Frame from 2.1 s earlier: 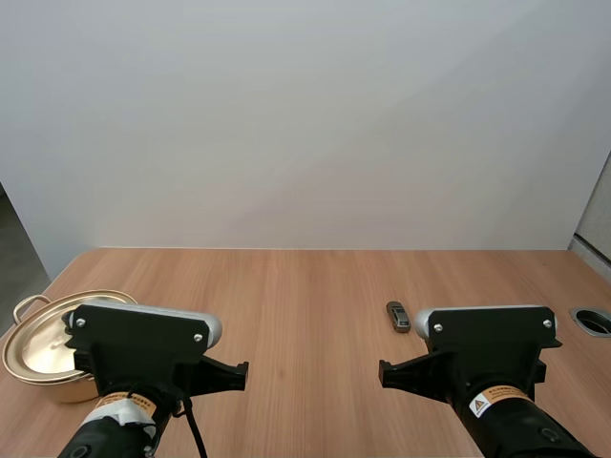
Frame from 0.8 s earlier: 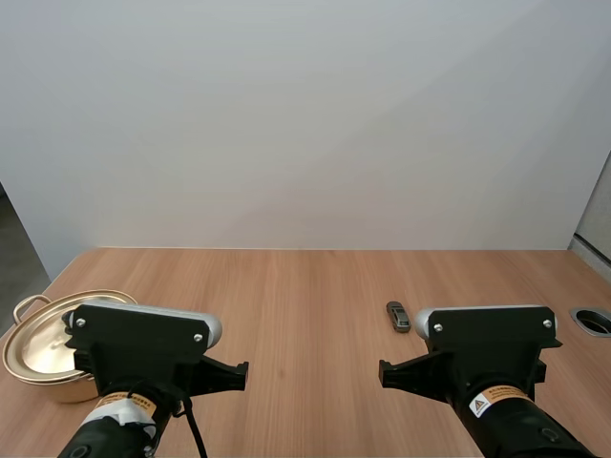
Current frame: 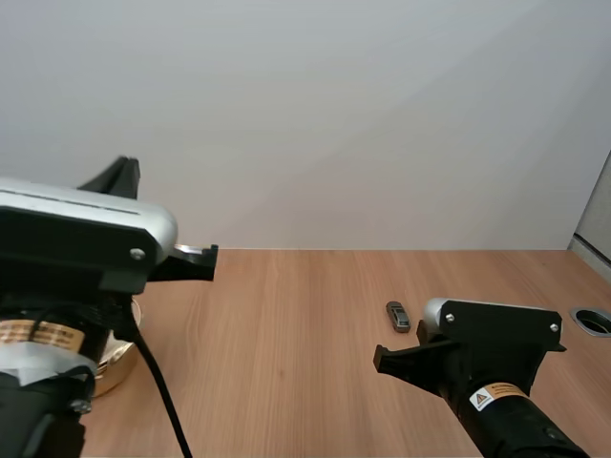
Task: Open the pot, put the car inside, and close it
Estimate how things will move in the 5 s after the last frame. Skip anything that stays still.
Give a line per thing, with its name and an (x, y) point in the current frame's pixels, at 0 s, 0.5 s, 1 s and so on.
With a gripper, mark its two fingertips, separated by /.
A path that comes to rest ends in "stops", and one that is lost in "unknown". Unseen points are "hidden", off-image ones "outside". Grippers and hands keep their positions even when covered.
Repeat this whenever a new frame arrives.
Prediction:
gold pot lid with black knob: (73, 335) (73, 335) (73, 335) (73, 335) (73, 335) (73, 335) (73, 335) (73, 335) (73, 334) (89, 259) (67, 120)
robot's left gripper: (126, 171)/(126, 171) outside (19, 177)/(19, 177) (68, 223)/(68, 223) (26, 234)/(85, 266) (27, 293)/(84, 310) (50, 301)/(103, 312) (52, 312)/(102, 323) (65, 315)/(85, 319) (87, 251)/(108, 254) (43, 90)/(72, 101)
robot's right gripper: (428, 332)/(428, 332) (460, 235)/(460, 235) (456, 182)/(456, 182) (451, 230)/(451, 230) (429, 234)/(429, 234) (429, 248)/(429, 248) (428, 259)/(428, 259) (428, 261)/(428, 261) (428, 262)/(428, 262) (442, 263)/(442, 263) (403, 272)/(448, 257)

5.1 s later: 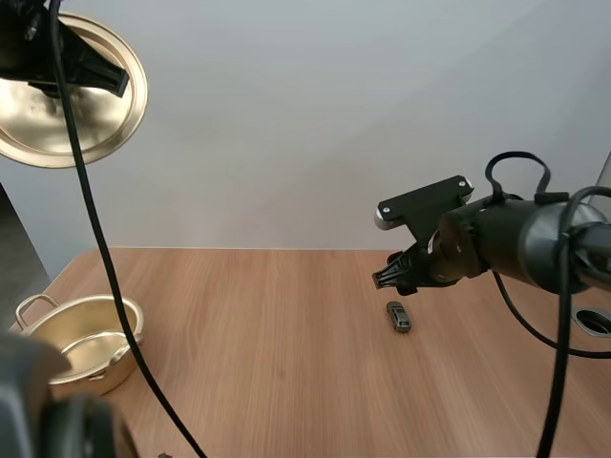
gold pot lid with black knob: (60, 90) (56, 28) (56, 16) (56, 16) (56, 16) (57, 15) (47, 3) hidden hidden hidden (36, 0)
small dark toy car: (398, 317) (398, 317) (398, 317) (398, 317) (399, 317) (403, 310) (331, 237) (206, 279) (122, 339) (118, 369) (116, 396)
robot's left gripper: (34, 63)/(66, 76) outside outside outside outside outside outside outside outside outside outside
robot's right gripper: (403, 278)/(447, 264) (394, 275)/(437, 266) (389, 291)/(429, 281) (388, 306)/(424, 296) (390, 319)/(414, 309) (395, 315)/(411, 308) (323, 224)/(340, 214) (167, 225)/(184, 209) (68, 289)/(84, 268) (70, 323)/(81, 302) (68, 334)/(87, 300)

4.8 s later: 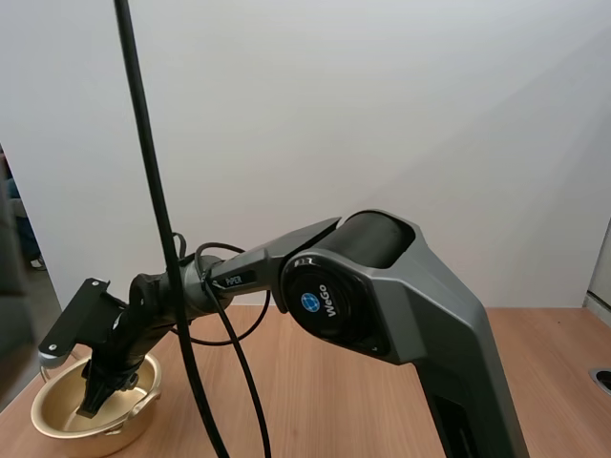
gold pot lid with black knob: hidden (22, 0) (9, 44) (33, 155) (56, 266) (74, 331) (79, 331) stops
small dark toy car: (118, 379) (109, 384) (98, 354) hidden hidden hidden hidden hidden hidden hidden hidden
robot's left gripper: outside outside outside (33, 244)/(61, 246) (56, 304)/(79, 305) (71, 312)/(93, 313) (73, 314)/(96, 314) (59, 317)/(107, 315) (72, 151)/(124, 161) (194, 88)/(250, 97) (189, 157)/(251, 174)
robot's right gripper: (73, 330)/(85, 310) (75, 307)/(79, 301) (192, 147)/(192, 147) (302, 72)/(302, 72) (465, 53)/(465, 53) (465, 53)/(465, 53) (465, 54)/(465, 54) (465, 55)/(465, 55) (450, 58)/(450, 58) (440, 72)/(440, 72) (432, 97)/(432, 97)

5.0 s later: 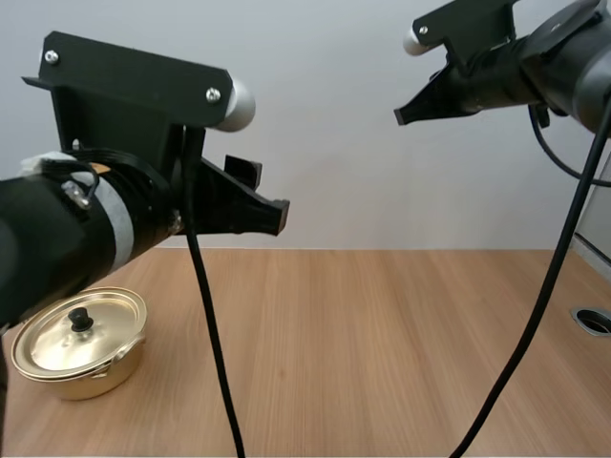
robot's left gripper: (189, 157)/(251, 174) (123, 116)/(200, 131) (131, 225)/(194, 230) (144, 306)/(198, 305) (151, 324)/(203, 322) (151, 323)/(203, 321) (173, 322)/(181, 322) stops
robot's right gripper: (432, 97)/(432, 97) (416, 144)/(416, 144) (389, 192)/(389, 192) (408, 221)/(408, 221) (411, 229)/(411, 229) (410, 231)/(410, 231) (410, 233)/(410, 233) (411, 232)/(411, 232) (471, 194)/(471, 194) (464, 269)/(464, 269) (460, 299)/(460, 299)

